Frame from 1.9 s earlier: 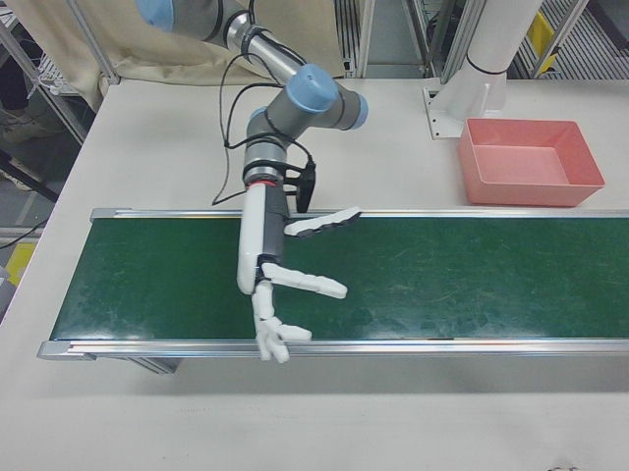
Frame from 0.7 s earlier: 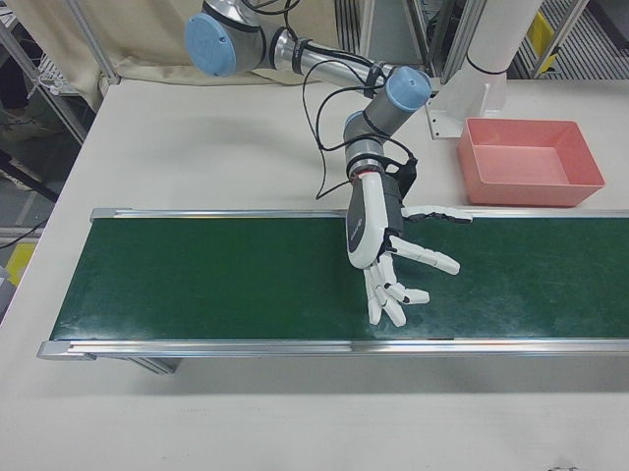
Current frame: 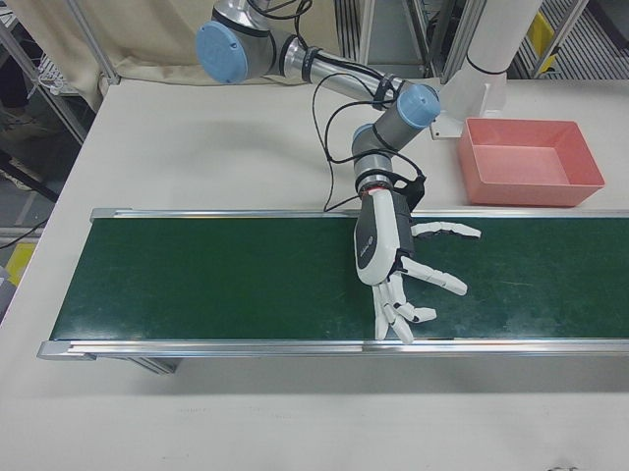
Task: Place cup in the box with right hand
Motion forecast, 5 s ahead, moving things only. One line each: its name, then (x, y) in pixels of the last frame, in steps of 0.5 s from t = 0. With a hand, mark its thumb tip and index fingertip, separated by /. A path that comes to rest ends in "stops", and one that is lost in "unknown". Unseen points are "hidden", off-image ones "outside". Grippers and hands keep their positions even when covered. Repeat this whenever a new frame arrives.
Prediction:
white five-fingered robot hand: (481, 235)/(466, 290) (485, 233)/(472, 295) (488, 231)/(478, 299) (492, 230)/(483, 303) (465, 231)/(455, 294) (438, 233)/(425, 285) (413, 229)/(398, 278) (393, 214)/(375, 274) (371, 206)/(352, 270) (345, 212)/(329, 267) (318, 219)/(305, 264)

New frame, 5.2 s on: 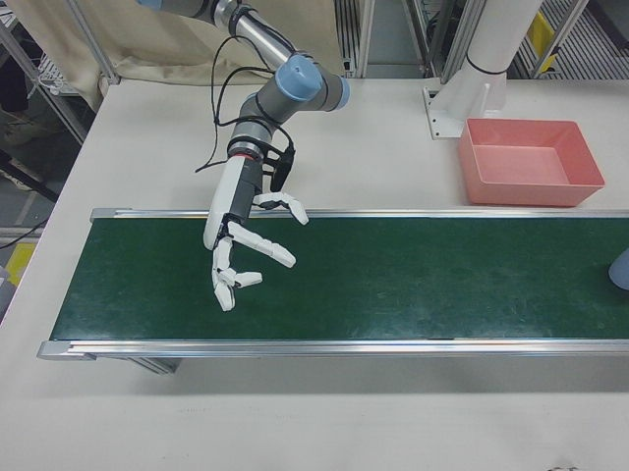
blue plastic cup: (626, 267) (610, 264) (594, 260) (569, 260) (543, 259) (511, 259) (478, 259) (445, 259) (413, 259) (380, 259) (352, 261)
white five-fingered robot hand: (306, 222)/(294, 263) (297, 207)/(283, 268) (288, 193)/(271, 273) (297, 199)/(277, 276) (308, 207)/(285, 279) (329, 210)/(309, 282) (353, 211)/(337, 284) (370, 215)/(356, 286) (364, 223)/(347, 288) (364, 224)/(347, 289) (358, 229)/(339, 291)

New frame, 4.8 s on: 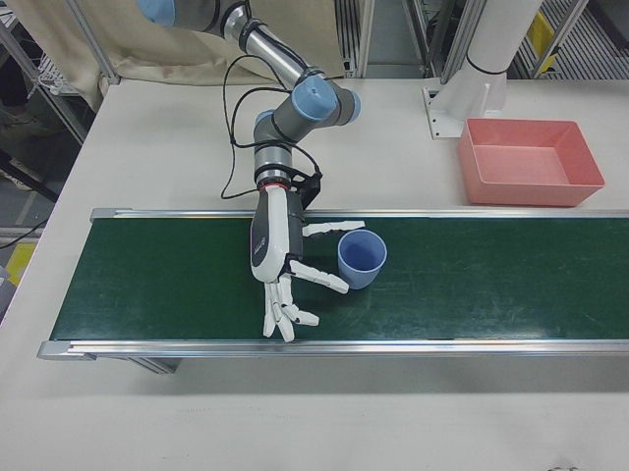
blue plastic cup: (362, 259) (341, 264) (347, 251) (399, 205) (451, 160) (492, 138) (523, 134) (521, 145) (514, 164) (532, 177) (536, 180)
white five-fingered robot hand: (365, 225)/(348, 289) (350, 234)/(328, 293) (359, 221)/(339, 275) (409, 171)/(401, 220) (458, 120)/(464, 166) (497, 101)/(511, 140) (528, 104)/(547, 137) (550, 113)/(565, 134) (535, 125)/(546, 145) (498, 136)/(514, 166) (416, 183)/(439, 203)

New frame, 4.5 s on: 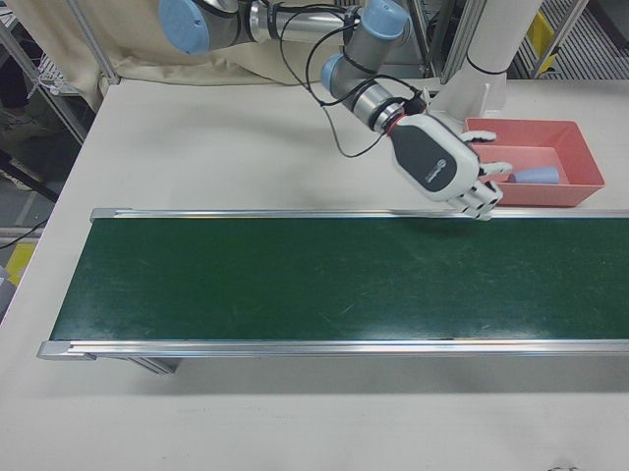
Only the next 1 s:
white five-fingered robot hand: (495, 136)/(511, 168) (409, 188)/(432, 206) (303, 193)/(293, 244)

